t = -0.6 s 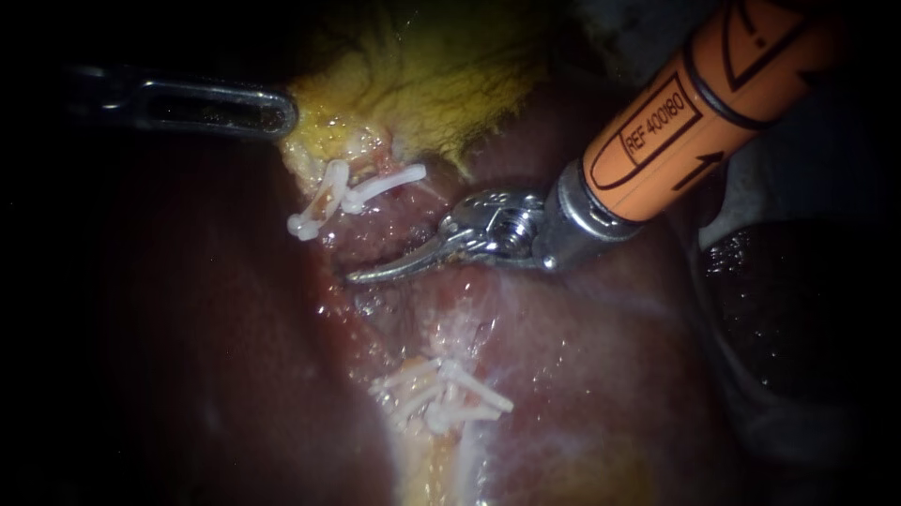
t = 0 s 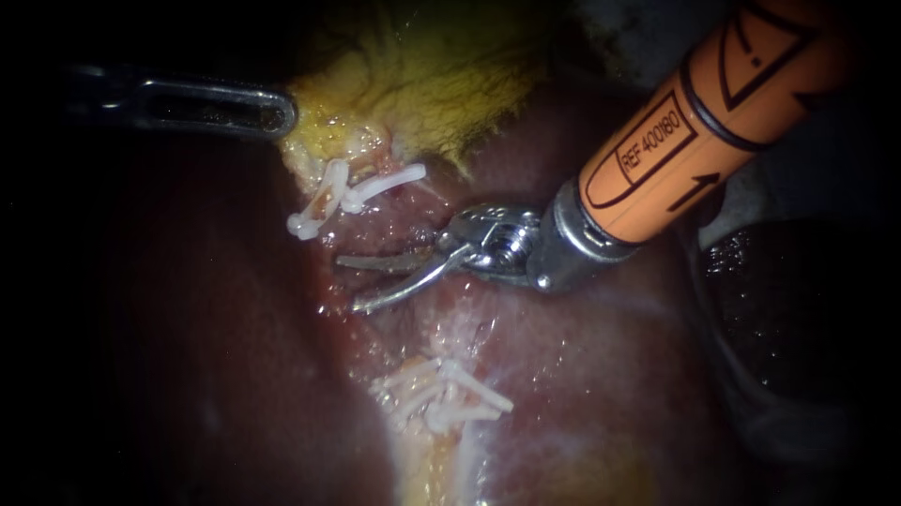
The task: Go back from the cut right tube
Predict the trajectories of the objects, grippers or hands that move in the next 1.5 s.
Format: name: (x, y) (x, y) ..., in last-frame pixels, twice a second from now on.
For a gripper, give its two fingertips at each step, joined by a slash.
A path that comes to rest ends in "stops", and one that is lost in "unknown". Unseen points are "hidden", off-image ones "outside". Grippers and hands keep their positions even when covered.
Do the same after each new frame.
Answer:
yellow-green gallbladder: (415, 84) (415, 84) (415, 84) (434, 93)
left gripper: (297, 110)/(293, 121) (296, 110)/(291, 121) (296, 111)/(291, 122) (331, 124)/(327, 135)
right gripper: (335, 261)/(353, 306) (439, 256)/(441, 333) (552, 229)/(556, 313) (565, 232)/(566, 318)

